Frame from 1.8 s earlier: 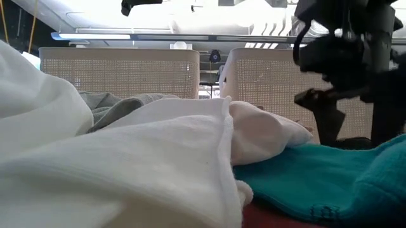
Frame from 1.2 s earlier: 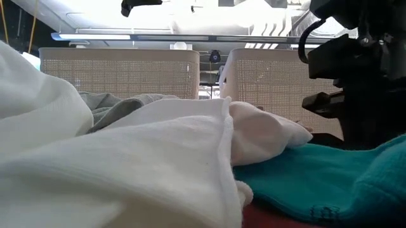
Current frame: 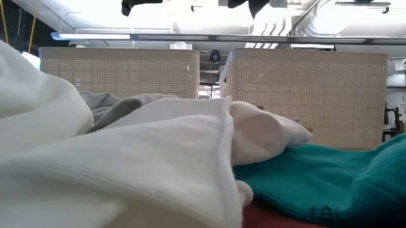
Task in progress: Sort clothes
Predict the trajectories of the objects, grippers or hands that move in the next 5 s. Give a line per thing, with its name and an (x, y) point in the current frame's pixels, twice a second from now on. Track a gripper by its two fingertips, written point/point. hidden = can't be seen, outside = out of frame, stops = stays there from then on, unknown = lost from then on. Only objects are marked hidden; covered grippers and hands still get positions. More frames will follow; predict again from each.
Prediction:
robot's right gripper: outside (282, 10)/(282, 11) (290, 68)/(295, 68) (282, 60)/(288, 63) outside/(286, 6) outside outside outside outside outside outside

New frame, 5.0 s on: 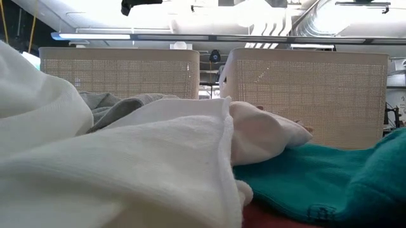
light gray sock: (119, 110) (119, 110) (119, 110) (119, 110) (119, 110) (119, 110) (119, 110) (119, 110) (111, 96) (197, 24) (178, 12)
robot's left gripper: (161, 1)/outside (161, 1)/outside (161, 1)/outside (161, 1)/outside outside outside (134, 20)/(131, 5) (131, 114)/(126, 104) (125, 113)/(125, 112) outside outside
robot's right gripper: outside outside (283, 42)/(283, 42) (293, 92)/(294, 92) (291, 93)/(297, 93) (277, 27)/(283, 32) (272, 13)/(276, 19) (274, 14)/(277, 20) (273, 13)/(276, 19) (269, 9)/(272, 15) (268, 10)/(270, 16)

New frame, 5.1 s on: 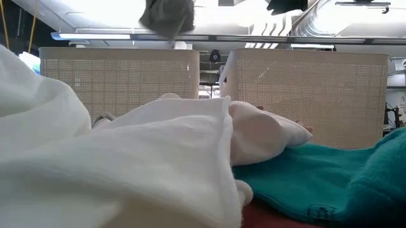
robot's left gripper: outside (141, 68)/(141, 68) (135, 75)/(141, 74) (150, 44)/(149, 41) (102, 61)/(100, 56) outside/(6, 120) outside outside (37, 76)/(37, 76) (141, 4)/(141, 3) (160, 13)/(160, 13)
robot's right gripper: (268, 10)/(270, 16) (267, 9)/(270, 15) (267, 9)/(270, 15) (271, 13)/(274, 19) (270, 12)/(273, 18) (269, 12)/(272, 18) (266, 16)/(269, 22) (262, 16)/(265, 21) (257, 10)/(260, 16) stops

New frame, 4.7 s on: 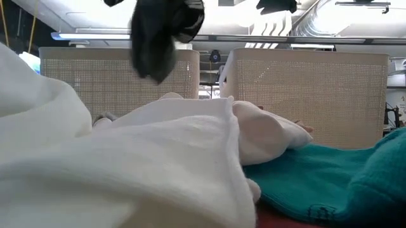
beige woven basket: (120, 95) (120, 95) (120, 95) (120, 95) (120, 95) (101, 90) (101, 93) stops
robot's left gripper: outside (151, 32)/(151, 32) (142, 78)/(146, 78) (142, 80)/(153, 77) (133, 51)/(138, 46) (106, 40)/(110, 35) (111, 60)/(111, 61) (104, 56)/(102, 58) (116, 0)/outside (19, 67)/(17, 63) outside/(2, 148)

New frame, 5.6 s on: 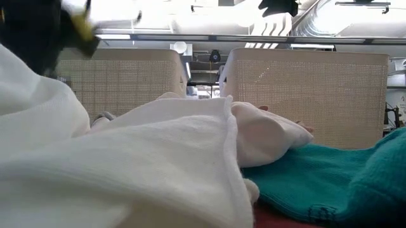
black sock: hidden (137, 30) (176, 16) (202, 7) (232, 16) (283, 42) hidden hidden hidden hidden hidden
robot's left gripper: (29, 98)/(29, 98) outside outside outside outside outside outside outside outside outside outside
robot's right gripper: (259, 9)/(261, 16) outside outside outside outside (289, 44)/(290, 45) (282, 97)/(284, 98) (269, 95)/(274, 98) (284, 32)/(287, 38) (340, 15)/(331, 31) outside

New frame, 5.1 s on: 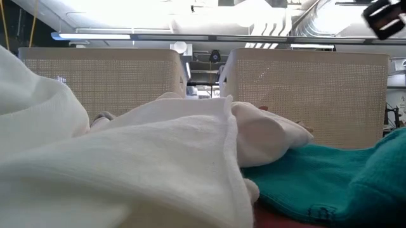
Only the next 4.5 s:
red sock: hidden hidden hidden hidden (221, 4) (195, 3) hidden hidden (134, 41) hidden
robot's left gripper: outside outside (193, 2)/outside (169, 16)/(172, 2) (163, 1)/outside outside outside outside (142, 41)/(142, 41) (139, 84)/(140, 84)

